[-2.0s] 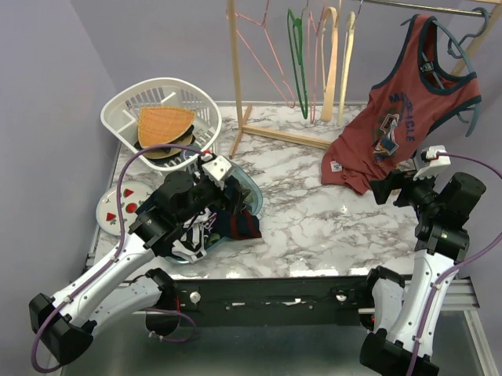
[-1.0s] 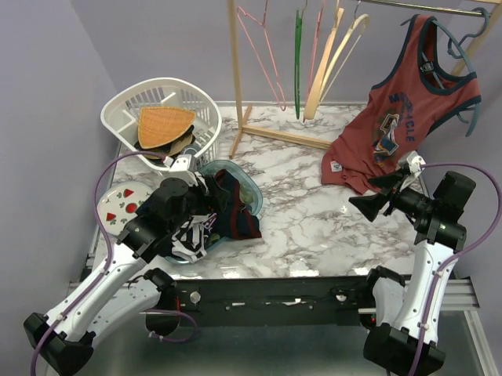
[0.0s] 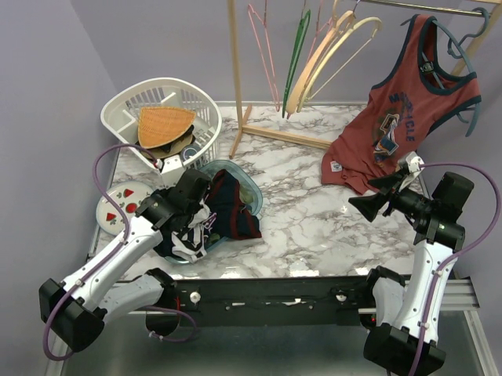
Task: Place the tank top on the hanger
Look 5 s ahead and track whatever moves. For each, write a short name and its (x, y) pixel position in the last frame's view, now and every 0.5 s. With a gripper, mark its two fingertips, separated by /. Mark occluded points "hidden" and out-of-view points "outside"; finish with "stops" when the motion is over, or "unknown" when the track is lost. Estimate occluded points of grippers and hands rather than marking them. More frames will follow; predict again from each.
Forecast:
white tank top: (197, 215) (184, 152) (237, 137) (296, 177) (310, 215) (312, 222) (312, 222) (315, 221) (323, 220) (327, 221) (329, 222)
robot's left gripper: (186, 202)/(189, 201) (173, 158)/(173, 158) (232, 106)/(232, 106) (297, 168)/(297, 168) (306, 200)/(316, 205) (282, 177)/(303, 194) (251, 191)/(268, 214) (252, 192)/(268, 216) (276, 206)/(288, 225) (300, 231)/(311, 251) (303, 227)/(315, 240)
robot's right gripper: (351, 198)/(368, 181) (350, 198)/(368, 181) (351, 198)/(369, 181) (351, 198)/(370, 181) (347, 202)/(363, 186) (333, 235)/(338, 210) (334, 242)/(334, 226) (337, 222)/(337, 222) (349, 205)/(349, 205) stops

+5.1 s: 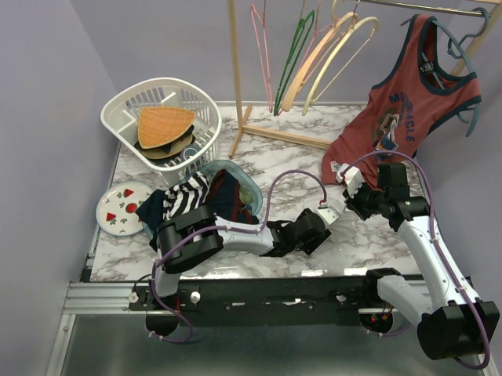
white tank top: (329, 222) (335, 218) (337, 208) (325, 186) (320, 212) (312, 222) stops
cream hanger with metal hook: (338, 60) (338, 60) (339, 61) (339, 62) (339, 63) (341, 64) (341, 64) (341, 65) (344, 65) (351, 64) (355, 64)
robot's left gripper: (305, 228)/(316, 240) (311, 235)/(311, 235) (314, 195)/(314, 195) (284, 144)/(284, 144) (296, 194)/(296, 194) (285, 203)/(298, 215) (248, 177)/(269, 198) (239, 175)/(261, 195) stops
robot's right gripper: (348, 206)/(348, 206) (349, 205)/(349, 205) (367, 184)/(367, 184) (405, 148)/(405, 148) (364, 186)/(364, 186) (349, 199)/(363, 186) (343, 141)/(358, 124) (321, 80)/(347, 70) (334, 69)/(363, 70) (349, 74)/(360, 75) (356, 72)/(359, 72)

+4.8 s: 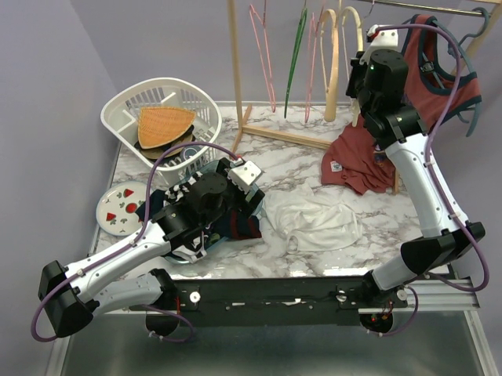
cream hanger with metal hook: (353, 64) (359, 63) (372, 71) (384, 112) (356, 170) (311, 211) (300, 228) (298, 228) (320, 228) (323, 227) (335, 230)
robot's left gripper: (239, 174)/(260, 194) (239, 174)/(260, 194) (240, 175)/(261, 195) (242, 175)/(263, 197) (255, 184)/(269, 211) (263, 195)/(267, 228) (266, 204)/(268, 233) (268, 228)/(268, 228) (285, 227)/(285, 227) (294, 226)/(294, 226) (293, 212)/(294, 231)
robot's right gripper: (354, 73)/(357, 73) (365, 69)/(368, 69) (373, 75)/(376, 75) (393, 130)/(397, 130) (374, 198)/(376, 196) (342, 221)/(343, 218) (336, 232)/(336, 229) (334, 230)/(335, 226) (326, 228)/(324, 207) (322, 229)/(321, 221) (325, 227)/(325, 223)

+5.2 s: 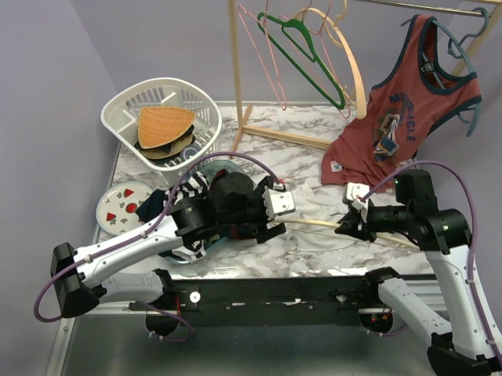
cream hanger with metal hook: (341, 231) (362, 224) (363, 226) (362, 227) (359, 230) (356, 230) (355, 226) (349, 222) (339, 219) (327, 217) (318, 214)
robot's left gripper: (278, 200)/(285, 229) (270, 219)/(282, 235) (291, 210)/(302, 218) (293, 217)/(294, 218) (288, 206)/(288, 206) (287, 202)/(287, 202) (290, 198)/(290, 198) (297, 193)/(297, 193) (282, 185)/(297, 203) (269, 197)/(273, 227) (287, 205)/(285, 230)
robot's right gripper: (335, 229)/(335, 225) (359, 221)/(361, 217) (359, 223)/(362, 220) (358, 224)/(361, 221) (355, 226)/(357, 223) (349, 226)/(351, 223) (342, 221)/(343, 218) (334, 215)/(335, 212) (330, 213)/(330, 209) (326, 216)/(325, 212) (324, 212)/(323, 209)

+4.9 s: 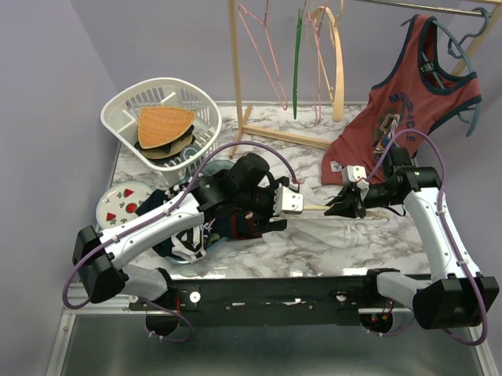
white tank top: (316, 222) (315, 223) (313, 224) (310, 224) (307, 221) (306, 220) (306, 220) (307, 219) (311, 215) (317, 207) (320, 202)
cream hanger with metal hook: (319, 213) (311, 217) (302, 218) (298, 208) (298, 185) (297, 184) (297, 182) (297, 180) (300, 177) (306, 179) (307, 181)
robot's left gripper: (286, 203)/(284, 229) (288, 216)/(288, 216) (275, 224)/(275, 225) (275, 215)/(275, 215) (278, 200)/(278, 200) (278, 200)/(278, 200) (277, 197)/(277, 197) (277, 196)/(277, 196) (274, 191)/(274, 192) (277, 196)/(277, 196) (277, 198)/(277, 198)
robot's right gripper: (324, 212)/(324, 208) (322, 213)/(322, 210) (326, 212)/(326, 188) (336, 204)/(346, 184) (337, 227)/(346, 214) (332, 227)/(341, 217) (337, 226)/(342, 220) (342, 222)/(342, 222) (366, 205)/(366, 205) (381, 170)/(381, 170) (385, 158)/(385, 158)

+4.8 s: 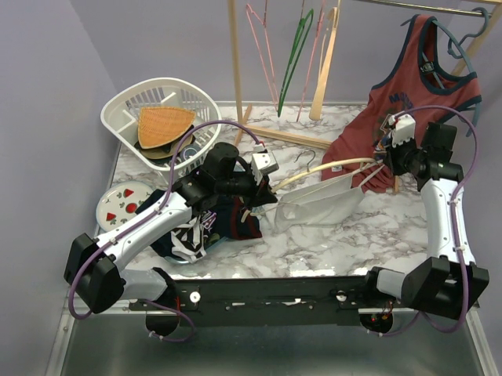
white tank top: (320, 202) (320, 202) (312, 206) (312, 208) (311, 207) (313, 206) (314, 204) (316, 202) (317, 206) (318, 212) (317, 220)
cream hanger with metal hook: (307, 181) (307, 181) (304, 186) (306, 189) (307, 186) (307, 184) (308, 184) (306, 188) (309, 194) (311, 203) (308, 213)
robot's left gripper: (277, 197)/(277, 198) (276, 198)/(276, 198) (278, 201)/(278, 201) (279, 206)/(279, 206) (281, 203)/(281, 203) (282, 201)/(282, 201) (280, 200)/(280, 200) (280, 204)/(280, 204) (280, 206)/(280, 206) (280, 211)/(280, 211) (280, 218)/(280, 218)
robot's right gripper: (385, 160)/(385, 160) (384, 158)/(384, 158) (371, 165)/(371, 165) (363, 174)/(370, 170) (362, 180)/(371, 179) (361, 174)/(369, 175) (367, 170)/(367, 170) (369, 158)/(369, 158) (363, 183)/(382, 167) (365, 202)/(375, 175) (358, 213)/(360, 206)

